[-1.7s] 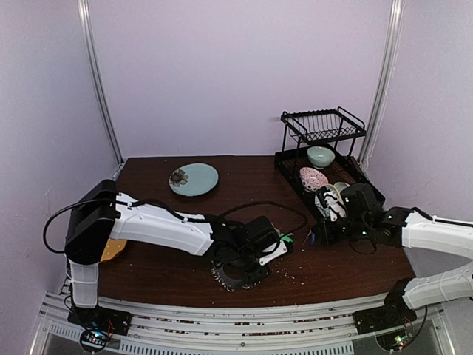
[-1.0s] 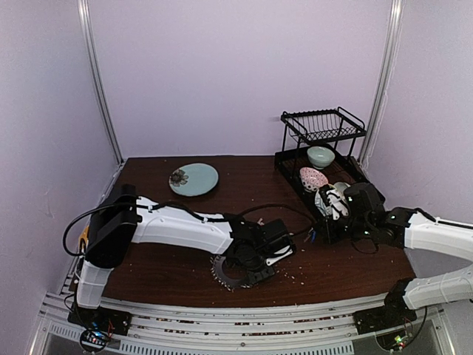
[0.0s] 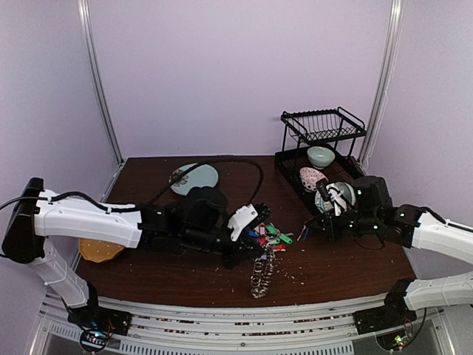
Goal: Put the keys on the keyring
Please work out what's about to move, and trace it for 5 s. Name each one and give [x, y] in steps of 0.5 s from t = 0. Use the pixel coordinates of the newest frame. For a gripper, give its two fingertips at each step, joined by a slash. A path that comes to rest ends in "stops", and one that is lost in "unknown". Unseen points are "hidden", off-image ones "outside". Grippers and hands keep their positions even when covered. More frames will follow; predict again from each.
metal disc with keyrings: [263, 269] [245, 268] [246, 267] [246, 268] [239, 260] [244, 257] [254, 243] [255, 240] [256, 237] stops
key with blue tag: [303, 233] [300, 235] [295, 235] [288, 246] [291, 279] stops
left gripper: [264, 250]/[263, 253] [249, 241]/[248, 244] [251, 242]/[250, 245] [255, 248]/[255, 251] [246, 245]/[246, 248] [248, 245]/[247, 248] [256, 233]/[255, 236] [256, 229]/[255, 232] stops
right gripper: [305, 223]/[306, 226] [301, 226]/[302, 229] [295, 227]/[296, 230] [288, 240]/[289, 243] [288, 264]/[290, 267] [293, 217]/[290, 226] [263, 227]/[265, 235] [263, 226]/[264, 233] [264, 225]/[264, 231] [260, 225]/[261, 230] [258, 221]/[258, 226]

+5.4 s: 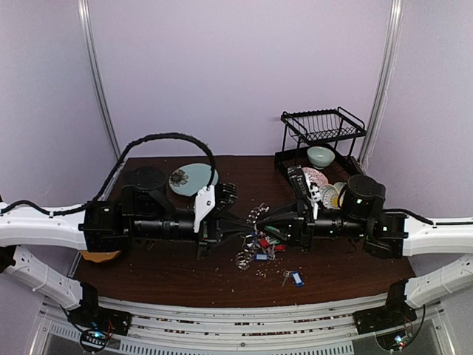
metal disc with keyrings: [252, 237] [253, 239] [252, 238] [250, 242] [246, 256] [245, 230] [240, 232] [234, 235] [234, 241] [245, 244] [257, 248]
left gripper: [253, 228]/[253, 231] [253, 229]/[253, 232] [253, 229]/[253, 232] [252, 227]/[252, 232] [244, 215]/[250, 233] [244, 216]/[249, 230] [239, 220]/[242, 230] [234, 224]/[236, 230] [233, 228]/[233, 231] [244, 228]/[244, 231] [254, 227]/[254, 231]
right gripper: [256, 222]/[256, 226] [266, 221]/[267, 232] [256, 232]/[257, 239] [249, 238]/[250, 243] [259, 227]/[259, 231] [260, 220]/[260, 224] [267, 216]/[266, 227] [273, 212]/[272, 229] [277, 210]/[276, 231] [272, 211]/[273, 234] [267, 212]/[270, 237]

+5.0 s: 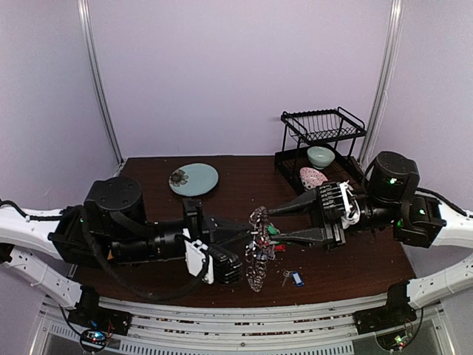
left gripper: [255, 227]/[255, 231] [254, 227]/[254, 231] [254, 224]/[255, 230] [250, 210]/[254, 224] [250, 201]/[255, 218] [258, 201]/[260, 213] [266, 201]/[266, 209] [266, 208]/[266, 212] [262, 213]/[262, 216] [259, 213]/[259, 217] [256, 214]/[256, 217]
right gripper: [267, 212]/[270, 237] [262, 216]/[264, 234] [256, 219]/[259, 232] [261, 217]/[262, 224] [264, 213]/[265, 217] [266, 207]/[266, 212] [267, 201]/[267, 207] [270, 197]/[269, 209] [272, 194]/[271, 215] [266, 200]/[267, 218] [260, 206]/[263, 220]

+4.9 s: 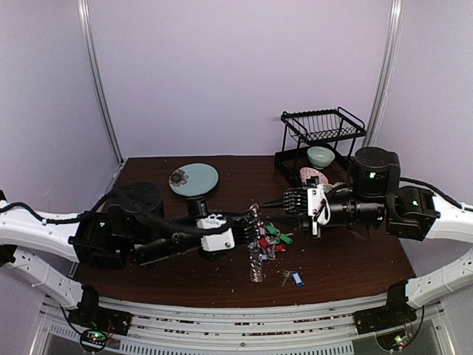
metal disc with keyrings: [255, 243] [257, 240] [258, 237] [256, 238] [252, 239] [249, 243] [229, 250] [222, 258] [225, 266] [228, 267] [239, 297]
key with blue tag: [293, 278] [293, 278] [293, 278] [293, 278] [293, 278] [293, 278] [293, 278] [293, 278] [293, 279] [293, 280] [281, 254]
left gripper: [256, 214]/[256, 217] [256, 213]/[256, 216] [256, 211]/[256, 216] [256, 209]/[258, 215] [258, 210]/[258, 214] [253, 217]/[253, 220] [228, 230]/[228, 233] [219, 236]/[219, 239] [218, 237]/[218, 240] [220, 237]/[220, 240] [230, 225]/[229, 230]
right gripper: [260, 206]/[264, 220] [257, 207]/[259, 217] [256, 209]/[258, 212] [258, 208]/[260, 211] [262, 201]/[262, 209] [273, 189]/[270, 205] [285, 213]/[285, 218] [287, 255]/[295, 258] [287, 271]/[294, 274] [287, 273]/[291, 275] [282, 244]/[284, 246]

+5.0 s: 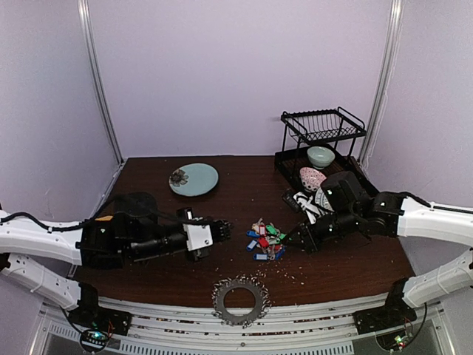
metal disc with keyrings: [240, 300] [240, 300] [240, 298] [250, 288] [257, 280] [258, 279] [260, 279] [234, 265] [219, 259] [219, 266] [220, 274]
key with blue tag: [279, 251] [291, 254] [294, 266] [294, 268] [293, 266] [292, 264] [292, 263] [291, 261] [291, 260] [291, 260] [289, 267]
left gripper: [231, 223]/[230, 229] [219, 285]/[222, 294] [223, 289]/[227, 294] [232, 280]/[234, 284] [236, 270]/[238, 277] [235, 269]/[238, 277] [240, 268]/[242, 273] [233, 246]/[233, 250] [229, 239]/[229, 244] [230, 255]/[232, 260] [230, 261]/[231, 265]
right gripper: [282, 241]/[284, 243] [288, 248]/[290, 251] [292, 256]/[294, 259] [292, 258]/[294, 260] [292, 257]/[294, 259] [291, 256]/[293, 258] [291, 255]/[293, 257] [290, 254]/[292, 256] [290, 253]/[292, 255] [289, 253]/[292, 255] [284, 258]/[289, 261]

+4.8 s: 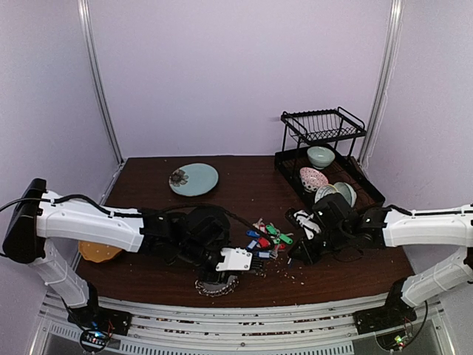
metal disc with keyrings: [217, 274] [224, 274] [233, 274] [250, 265] [249, 261] [242, 262] [244, 257] [245, 254] [248, 254] [251, 257] [239, 258]
key with blue tag: [290, 261] [289, 275] stops
left gripper: [228, 262]/[229, 267] [234, 260]/[234, 263] [238, 252]/[238, 255] [244, 242]/[244, 245] [245, 240]/[245, 243] [243, 237]/[243, 240] [239, 239]/[239, 243] [243, 234]/[243, 238] [246, 231]/[246, 235] [246, 235]/[246, 238] [239, 239]/[239, 242]
right gripper: [288, 254]/[290, 256] [278, 263]/[287, 268] [260, 244]/[261, 255] [250, 244]/[251, 252] [245, 243]/[246, 250] [244, 241]/[245, 245] [247, 235]/[248, 239] [247, 232]/[248, 235] [247, 230]/[248, 233] [252, 226]/[254, 235] [253, 223]/[255, 235]

